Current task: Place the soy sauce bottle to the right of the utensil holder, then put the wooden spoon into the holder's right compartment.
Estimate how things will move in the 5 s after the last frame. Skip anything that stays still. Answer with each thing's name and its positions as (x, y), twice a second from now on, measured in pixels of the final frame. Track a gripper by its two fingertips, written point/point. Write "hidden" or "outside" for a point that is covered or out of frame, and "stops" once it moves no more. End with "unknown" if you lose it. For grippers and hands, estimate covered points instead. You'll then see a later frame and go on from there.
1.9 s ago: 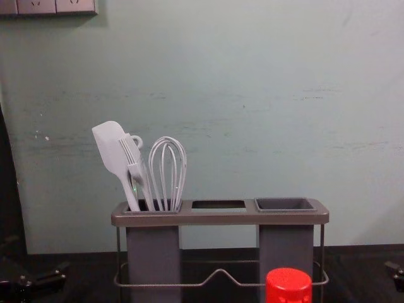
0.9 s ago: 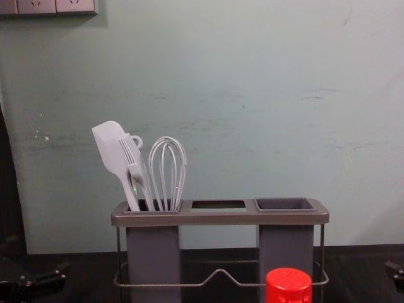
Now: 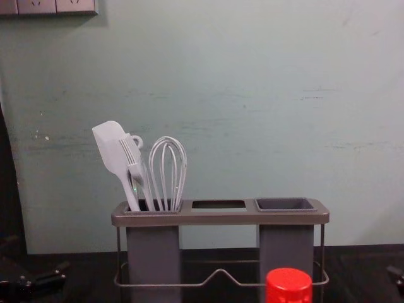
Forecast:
soy sauce bottle with red cap: (288, 294) (288, 294) (288, 294) (288, 294) (288, 294) (288, 294) (288, 294) (332, 288) (375, 281) (403, 263) (383, 241)
right gripper: (389, 270)/(403, 247) outside outside (373, 293)/(403, 275) (336, 296)/(375, 275) (289, 299)/(338, 277) (242, 302)/(302, 278) (299, 270)/(341, 253) (356, 237)/(380, 228) (398, 206)/(403, 201) (365, 184)/(393, 181)

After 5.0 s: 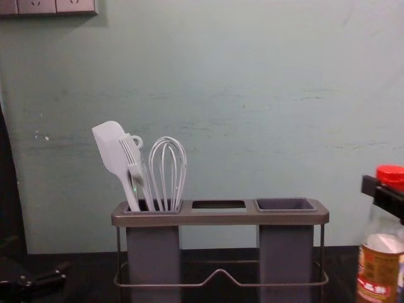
soy sauce bottle with red cap: (383, 241) (362, 250) (360, 254) (356, 257) (354, 257) (353, 256) stops
right gripper: (365, 184)/(393, 181) (346, 197)/(374, 194) (347, 201)/(376, 199) (343, 203)/(374, 201) (338, 232)/(382, 230) (332, 261)/(390, 258) (327, 290)/(398, 287) outside outside outside outside

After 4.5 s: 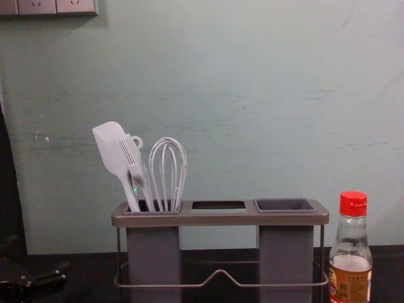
wooden spoon: hidden hidden hidden hidden hidden hidden hidden hidden (392, 255) (396, 238) (400, 221)
right gripper: outside outside outside outside outside outside outside outside (345, 230)/(393, 224) (350, 214)/(397, 209) (354, 198)/(401, 194)

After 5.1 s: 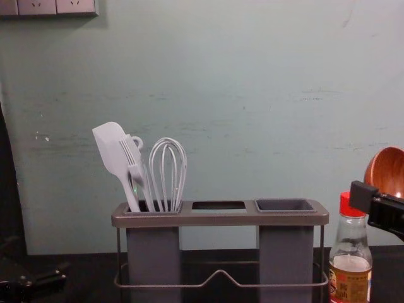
wooden spoon: (401, 218) (361, 174) (320, 130) (293, 111) (285, 128) (277, 145) (272, 160) (270, 171) (269, 183) (268, 191) (267, 195)
right gripper: (355, 194)/(402, 191) (314, 136)/(359, 130) (272, 78)/(317, 70) (246, 50)/(289, 40) (243, 65)/(286, 56) (240, 81)/(282, 72) (238, 95)/(279, 86) (238, 108)/(279, 99) (237, 121)/(278, 111) (236, 129)/(277, 119) (242, 114)/(284, 106)

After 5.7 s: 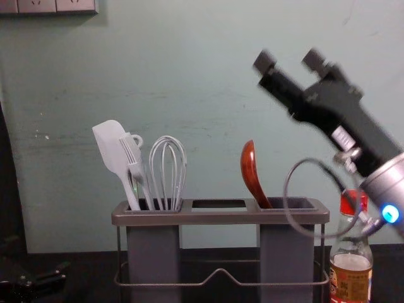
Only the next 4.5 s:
right gripper: (261, 59)/(310, 56) (320, 34)/(371, 26) (363, 71)/(403, 59) (384, 143)/(403, 129) (380, 206)/(403, 190) (373, 222)/(403, 206) (367, 230)/(403, 213) stops

